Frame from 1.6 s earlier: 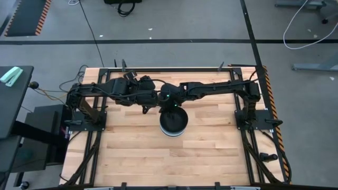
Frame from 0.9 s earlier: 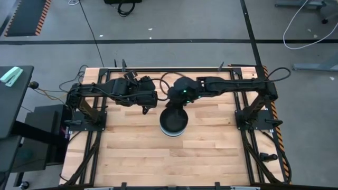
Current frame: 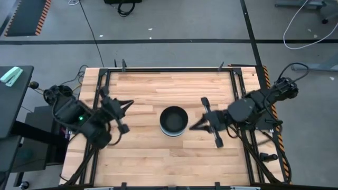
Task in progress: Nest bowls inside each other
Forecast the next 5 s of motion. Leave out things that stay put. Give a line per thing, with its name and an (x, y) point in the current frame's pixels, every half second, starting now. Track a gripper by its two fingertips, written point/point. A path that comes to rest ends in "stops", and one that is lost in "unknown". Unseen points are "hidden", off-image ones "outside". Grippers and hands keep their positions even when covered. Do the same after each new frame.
robot's left gripper: (134, 100)/(135, 101) (132, 111)/(132, 113) (129, 121)/(129, 123) (126, 131)/(127, 132) (119, 126)/(119, 127) (114, 115)/(114, 116) (110, 106)/(110, 107) (108, 114)/(108, 115) (106, 119)/(106, 121) (105, 117)/(105, 118) (102, 127)/(102, 128)
robot's right gripper: (189, 129)/(188, 128) (206, 152)/(205, 151) (226, 183)/(225, 182) (225, 189)/(225, 189) (236, 169)/(235, 168) (246, 150)/(245, 149) (254, 134)/(253, 133) (255, 130)/(254, 130) stops

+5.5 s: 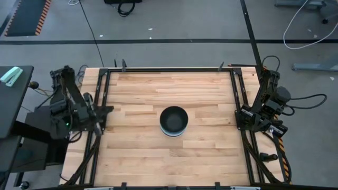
robot's left gripper: (114, 108)/(114, 109) (112, 85)/(113, 86) (99, 122)/(99, 123) (99, 121)/(97, 123) (88, 140)/(86, 141) (85, 133)/(84, 134) (91, 135)/(90, 136) (96, 138)/(94, 139) (98, 140)/(97, 140) (101, 141)/(100, 142) (103, 142)/(101, 143)
robot's right gripper: (253, 134)/(253, 133) (253, 134)/(252, 133) (253, 134)/(252, 133) (257, 129)/(257, 129) (270, 119)/(269, 119) (264, 124)/(263, 124) (260, 128)/(259, 127) (258, 130)/(257, 129) stops

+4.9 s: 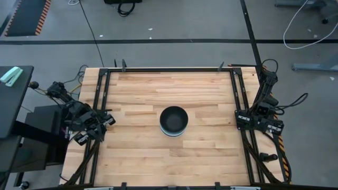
robot's left gripper: (102, 142)/(101, 142) (104, 143)/(103, 143) (103, 142)/(101, 143) (112, 141)/(111, 142) (124, 130)/(123, 131) (131, 119)/(130, 120) (133, 115)/(133, 116) (129, 117)/(129, 118) (126, 119)/(125, 121) (118, 121)/(118, 122) (118, 120)/(118, 120)
robot's right gripper: (257, 130)/(256, 130) (256, 130)/(255, 130) (256, 131)/(255, 130) (245, 132)/(244, 132) (226, 129)/(225, 129) (214, 119)/(214, 118) (208, 111)/(208, 110) (214, 111)/(214, 110) (219, 111)/(219, 110) stops

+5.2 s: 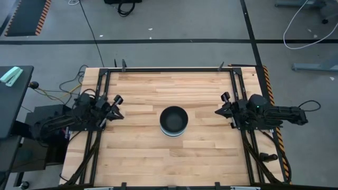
robot's left gripper: (123, 118)/(123, 119) (129, 116)/(129, 117) stops

